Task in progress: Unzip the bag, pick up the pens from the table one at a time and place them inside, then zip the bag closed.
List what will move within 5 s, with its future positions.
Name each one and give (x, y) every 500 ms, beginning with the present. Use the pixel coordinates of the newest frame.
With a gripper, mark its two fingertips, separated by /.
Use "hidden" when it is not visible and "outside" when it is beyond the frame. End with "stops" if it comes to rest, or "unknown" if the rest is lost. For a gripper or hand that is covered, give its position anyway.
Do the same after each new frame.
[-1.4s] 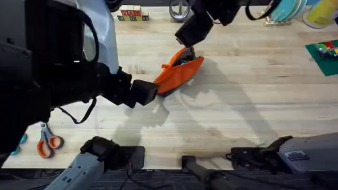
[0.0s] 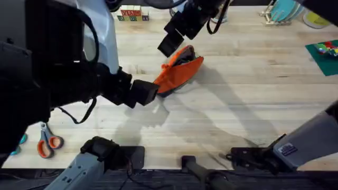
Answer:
robot's right gripper: (165, 50)/(181, 32) (167, 60)/(183, 42) (160, 67)/(175, 49) (160, 67)/(175, 49) (157, 70)/(171, 53) (157, 73)/(170, 58) (160, 71)/(170, 60) (162, 70)/(171, 59) (163, 71)/(172, 60) (164, 72)/(172, 62) (169, 68)/(169, 67)

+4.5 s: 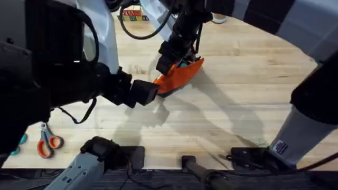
robot's left gripper: (122, 68)/(150, 83) (122, 68)/(150, 83) (122, 68)/(150, 83) (122, 72)/(149, 87) (126, 70)/(153, 85) (132, 65)/(157, 82) (132, 68)/(157, 85) (137, 69)/(159, 88) (135, 68)/(154, 88) (142, 79)/(156, 101) (147, 83)/(157, 109)
robot's right gripper: (164, 72)/(172, 62) (169, 68)/(169, 67) (169, 66)/(169, 66) (170, 63)/(170, 63) stops

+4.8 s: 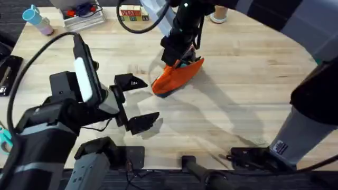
robot's left gripper: (147, 86)/(158, 111) (145, 77)/(156, 102) (148, 75)/(158, 97) (149, 74)/(158, 96) (153, 70)/(162, 92) (153, 71)/(162, 91) (157, 73)/(166, 93) (161, 81)/(162, 83) stops
robot's right gripper: (171, 63)/(171, 63) (171, 63)/(171, 63) (171, 63)/(171, 63) (171, 63)/(171, 63) (171, 63)/(171, 63) (171, 63)/(171, 63) (171, 63)/(171, 63) (171, 63)/(171, 63) (171, 63)/(171, 63) (176, 59)/(176, 59) (185, 52)/(185, 52)

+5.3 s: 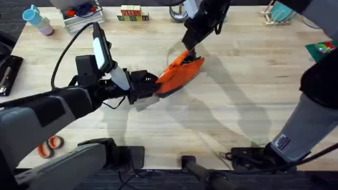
robot's right gripper: (189, 47)/(189, 47) (194, 43)/(194, 43) (194, 43)/(194, 43) (189, 45)/(207, 31) (185, 46)/(202, 30) (199, 27)/(221, 4) (199, 35)/(222, 17) (179, 51)/(198, 33) (168, 60)/(184, 44) (167, 66)/(180, 51) (167, 69)/(178, 56)

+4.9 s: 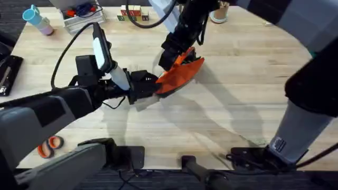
robot's right gripper: (167, 68)/(178, 54) (169, 69)/(177, 60) (171, 69)/(177, 62) (174, 67)/(174, 67) (174, 67)/(174, 67) (176, 65)/(176, 65) (178, 61)/(178, 61) (181, 56)/(181, 56) (186, 49)/(186, 49) (193, 42)/(193, 42) (198, 38)/(198, 38)

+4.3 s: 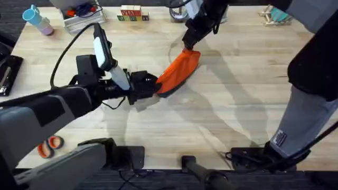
robot's left gripper: (161, 83)/(161, 83) (161, 83)/(161, 83) (161, 83)/(161, 83) (161, 84)/(161, 84) (161, 84)/(161, 84) (161, 84)/(161, 84) (161, 84)/(161, 84) (161, 84)/(161, 84) (161, 84)/(161, 84) (157, 76)/(166, 95) (156, 72)/(166, 90)
robot's right gripper: (189, 46)/(189, 46) (195, 38)/(195, 38) (197, 41)/(197, 41) (215, 36)/(215, 36) (214, 37)/(214, 37) (223, 25)/(223, 25) (237, 17)/(237, 17) (245, 32)/(245, 32) (222, 52)/(244, 36) stops

